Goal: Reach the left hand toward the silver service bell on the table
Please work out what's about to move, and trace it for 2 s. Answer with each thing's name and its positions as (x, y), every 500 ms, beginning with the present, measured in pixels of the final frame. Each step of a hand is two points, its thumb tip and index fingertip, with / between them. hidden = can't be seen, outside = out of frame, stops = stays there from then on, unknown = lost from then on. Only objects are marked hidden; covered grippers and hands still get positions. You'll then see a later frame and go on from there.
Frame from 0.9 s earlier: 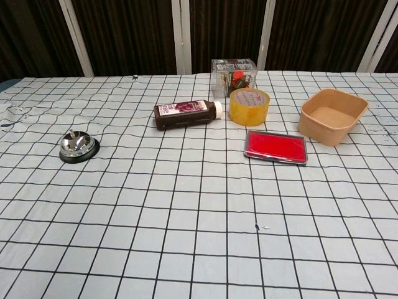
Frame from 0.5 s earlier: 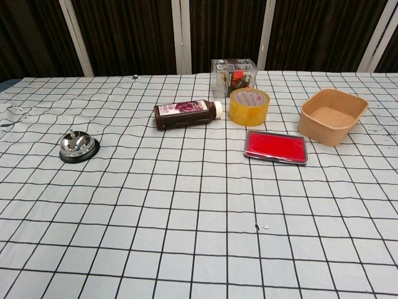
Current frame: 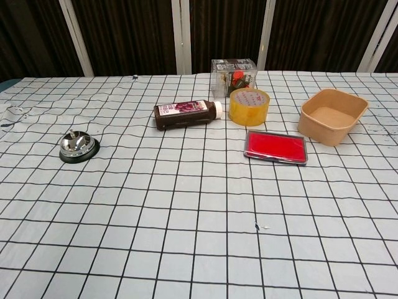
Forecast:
left robot hand: outside outside (38, 121)/(70, 98) (72, 139)/(100, 119) (76, 147)/(104, 129)

